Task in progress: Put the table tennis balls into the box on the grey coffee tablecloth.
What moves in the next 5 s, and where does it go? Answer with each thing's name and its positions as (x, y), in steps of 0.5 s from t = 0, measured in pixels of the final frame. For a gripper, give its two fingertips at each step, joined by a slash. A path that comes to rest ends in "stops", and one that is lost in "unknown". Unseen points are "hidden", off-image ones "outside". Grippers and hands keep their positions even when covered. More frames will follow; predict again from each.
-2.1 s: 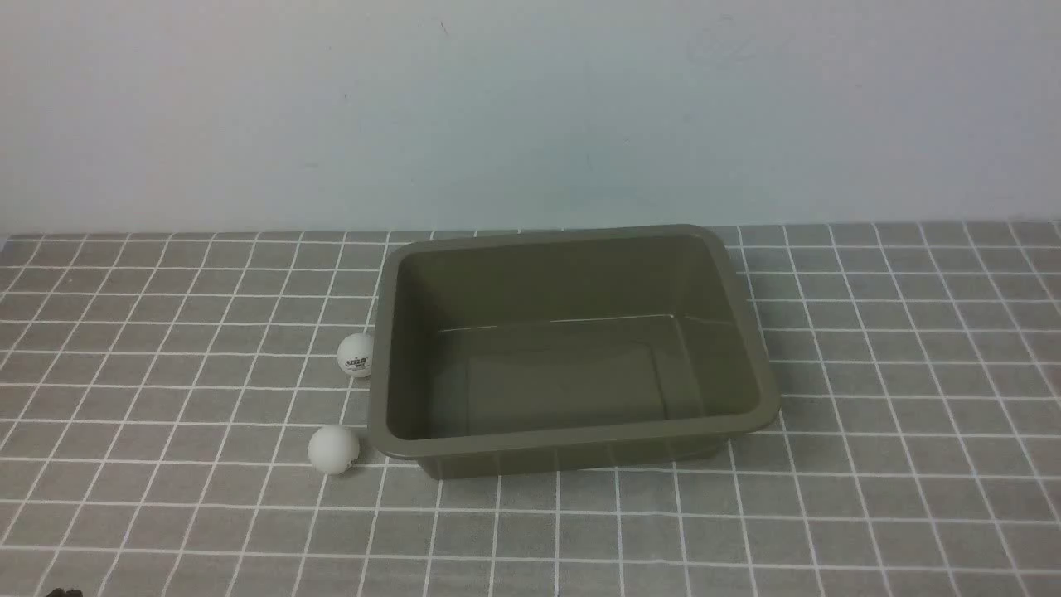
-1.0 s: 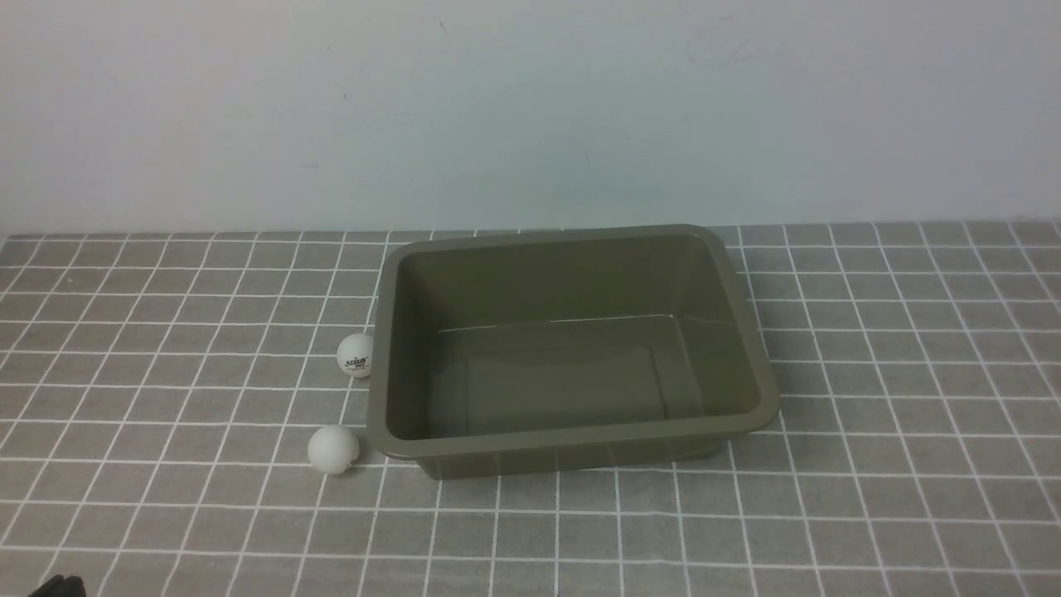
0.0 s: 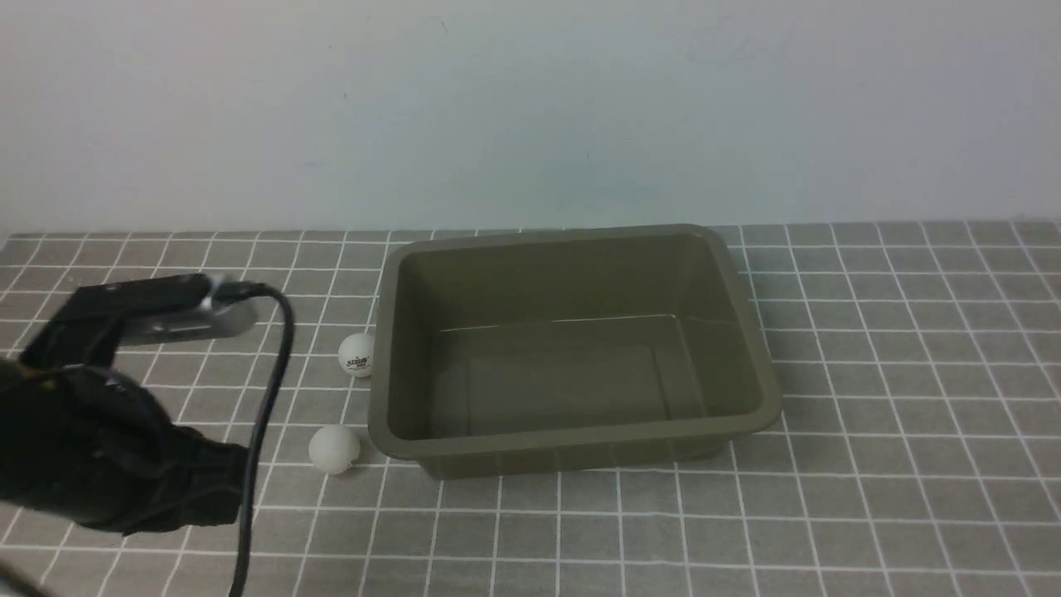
white table tennis ball: (333, 448) (333, 448) hidden hidden (472, 328) (507, 363) (543, 385) (572, 398) (592, 402) (613, 400) (613, 400)
white table tennis ball: hidden hidden hidden hidden hidden hidden (772, 386) (745, 349) (658, 378) (714, 368) (709, 368)
olive green plastic box: (570, 350) (570, 350) (570, 350) (570, 350) (563, 350) (544, 350) (532, 350) (532, 350) (555, 352) (613, 357) (613, 357)
robot's left gripper: (223, 508)/(223, 508) (310, 451)/(316, 452) (309, 442)/(362, 453) (277, 297)/(319, 306) (449, 355)/(503, 371) (195, 252)/(231, 255) (207, 293)/(261, 293) (224, 289)/(268, 290) (261, 331)/(306, 328) (329, 339)/(372, 340) (342, 360)/(378, 361)
robot's right gripper: outside outside (1047, 384)/(1047, 384) (1007, 335)/(1007, 335) (826, 343)/(869, 345) (756, 394)/(821, 393) (738, 404)/(785, 402) (720, 278)/(763, 274) (614, 342)/(670, 333) (686, 314)/(745, 305) (778, 101)/(857, 85)

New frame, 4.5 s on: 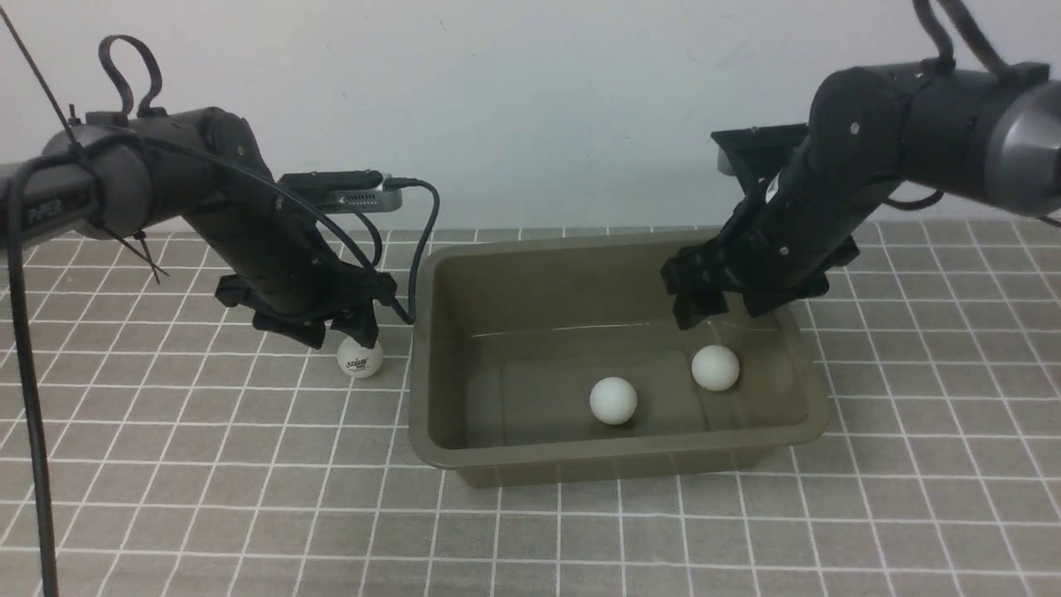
white table tennis ball: (613, 400) (613, 400) (613, 400) (608, 399) (581, 397) (569, 393) stops
white table tennis ball: (358, 355) hidden hidden (491, 407) (453, 400) (461, 399) (462, 404) (464, 402) stops
white table tennis ball: (714, 368) (709, 368) (705, 369) (701, 372) (679, 369) stops
olive green plastic box: (613, 357) (613, 357) (613, 357) (606, 357) (577, 358) stops
robot's left gripper: (329, 339)/(372, 340) (342, 360)/(378, 361) (487, 272)/(526, 281) (462, 351)/(521, 367) (426, 241)/(426, 241) (240, 203)/(240, 203) (41, 415)/(41, 415) (3, 447)/(3, 447) (20, 524)/(20, 524) outside outside
robot's right gripper: (686, 314)/(745, 305) (778, 101)/(857, 85) outside outside outside outside outside outside outside outside outside

